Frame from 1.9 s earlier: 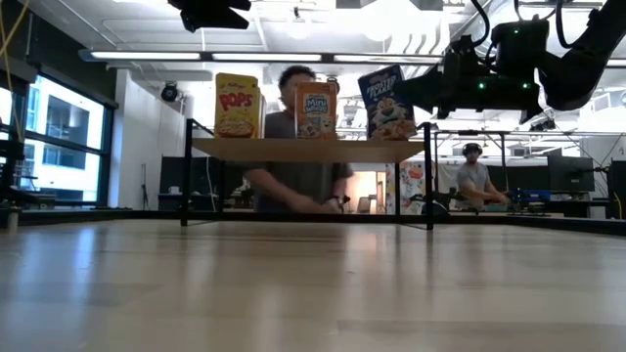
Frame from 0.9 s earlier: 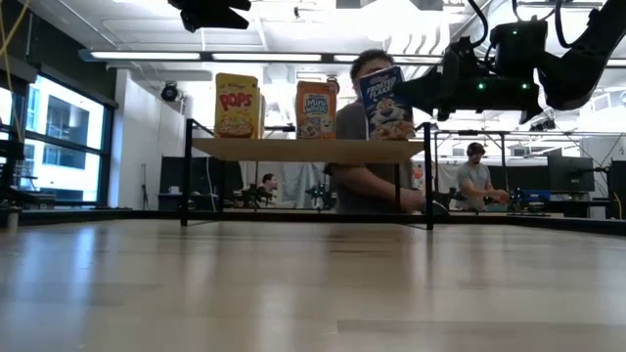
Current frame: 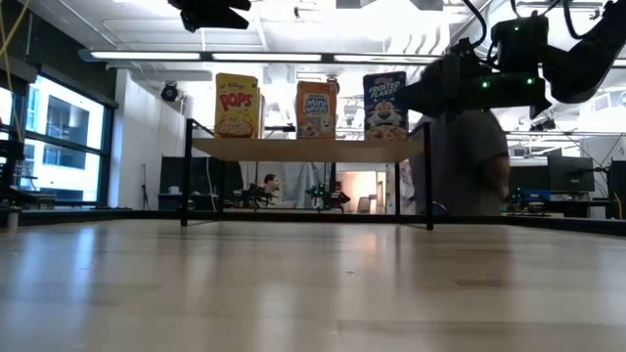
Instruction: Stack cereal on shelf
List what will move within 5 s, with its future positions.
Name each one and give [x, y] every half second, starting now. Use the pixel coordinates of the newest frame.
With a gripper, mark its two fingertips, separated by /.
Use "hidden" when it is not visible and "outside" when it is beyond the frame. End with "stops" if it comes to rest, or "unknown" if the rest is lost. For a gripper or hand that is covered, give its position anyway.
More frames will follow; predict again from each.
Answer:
robot's right gripper: [393, 107]/[396, 115] [396, 109]/[401, 117] [397, 105]/[403, 113] [405, 101]/[412, 108] [408, 98]/[416, 105] [377, 88]/[390, 94] [332, 103]/[353, 107] [324, 112]/[346, 116] [334, 116]/[356, 119] [340, 115]/[363, 117] [345, 111]/[368, 111]

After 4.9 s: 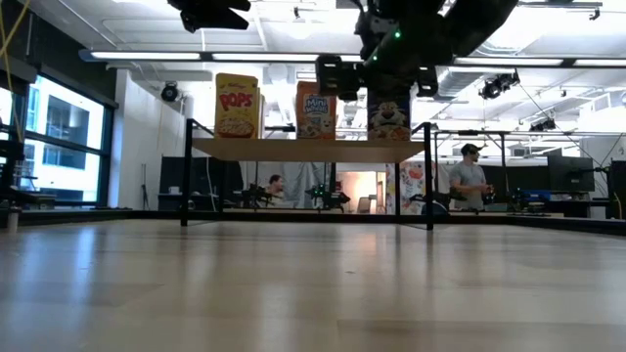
robot's right gripper: [344, 112]/[367, 112] [352, 102]/[376, 102] [368, 113]/[392, 114] [376, 119]/[400, 120] [378, 122]/[402, 122] [374, 105]/[397, 105] [395, 71]/[408, 82] [478, 39]/[485, 59] [612, 5]/[610, 42] outside outside

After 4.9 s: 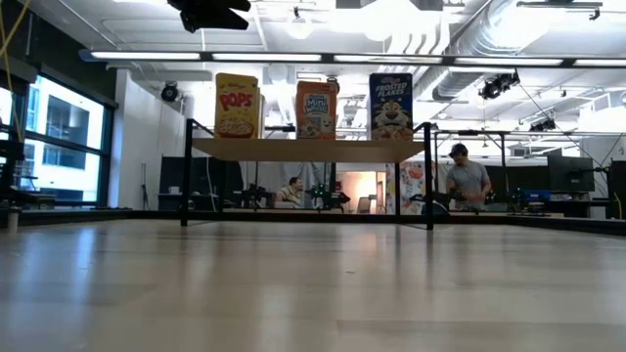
orange Mini-Wheats box: hidden hidden hidden hidden hidden [589, 90] [493, 69] [396, 49] [320, 38] [324, 66] [329, 84]
robot's right gripper: outside outside outside outside outside [571, 73]/[564, 88] [407, 79]/[407, 88] [347, 41]/[346, 47] [333, 27]/[333, 28] [332, 53]/[331, 55] [337, 82]/[336, 82]

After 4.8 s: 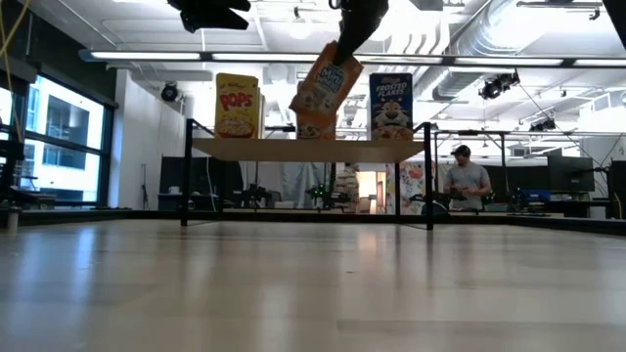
orange Mini-Wheats box: [327, 82] [333, 86] [333, 93] [330, 95] [328, 96] [322, 98] [307, 104] stops
robot's left gripper: [248, 25]/[250, 9] [248, 25]/[250, 9] [248, 25]/[250, 8] [248, 25]/[250, 9] [248, 25]/[250, 9] [248, 25]/[250, 8] [248, 25]/[250, 9] [248, 25]/[250, 9] [248, 25]/[250, 9] [244, 34]/[247, 16] [240, 41]/[242, 26]
robot's right gripper: [334, 78]/[333, 79] [339, 83]/[337, 84] [338, 90]/[336, 89] [337, 92]/[336, 92] [334, 97]/[333, 96] [334, 98]/[333, 96] [330, 97]/[330, 93] [336, 73]/[337, 71] [341, 73]/[342, 71] [310, 116]/[316, 110] [302, 127]/[314, 119]

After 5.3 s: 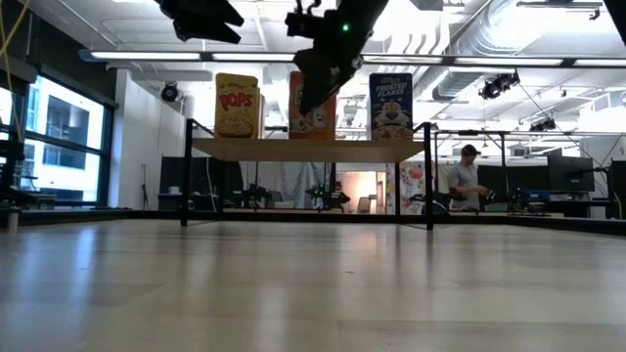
robot's left gripper: [240, 40]/[242, 25] [248, 29]/[249, 18] [268, 52]/[276, 48] [281, 75]/[292, 74] [286, 88]/[298, 88] [293, 85]/[305, 84] [288, 81]/[301, 81] [293, 57]/[305, 55] [306, 74]/[317, 72] [303, 93]/[315, 92] [307, 83]/[318, 82]
robot's right gripper: [302, 126]/[313, 118] [315, 64]/[324, 58] [340, 22]/[349, 20] stops

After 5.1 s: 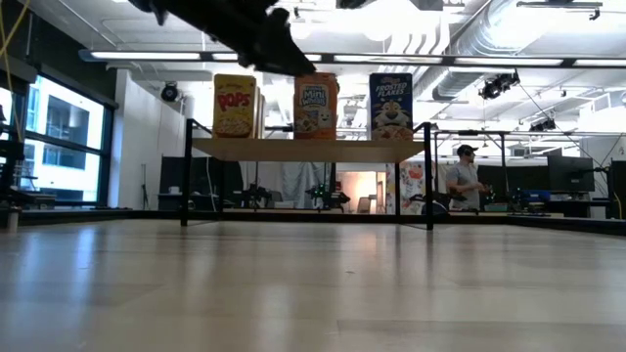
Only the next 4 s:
robot's left gripper: [305, 75]/[316, 73] [261, 36]/[263, 24] [204, 50]/[199, 33] [177, 70]/[168, 53] [168, 86]/[158, 71] [166, 87]/[157, 76] [167, 88]/[159, 82] [165, 100]/[157, 97] [162, 108]/[151, 105]
robot's right gripper: [339, 23]/[347, 22] [358, 31]/[365, 31] [391, 29]/[399, 28] [406, 33]/[407, 44] [444, 80]/[443, 92] [492, 82]/[471, 100] [528, 81]/[492, 100] [532, 104]/[496, 121] [532, 122]/[496, 137]

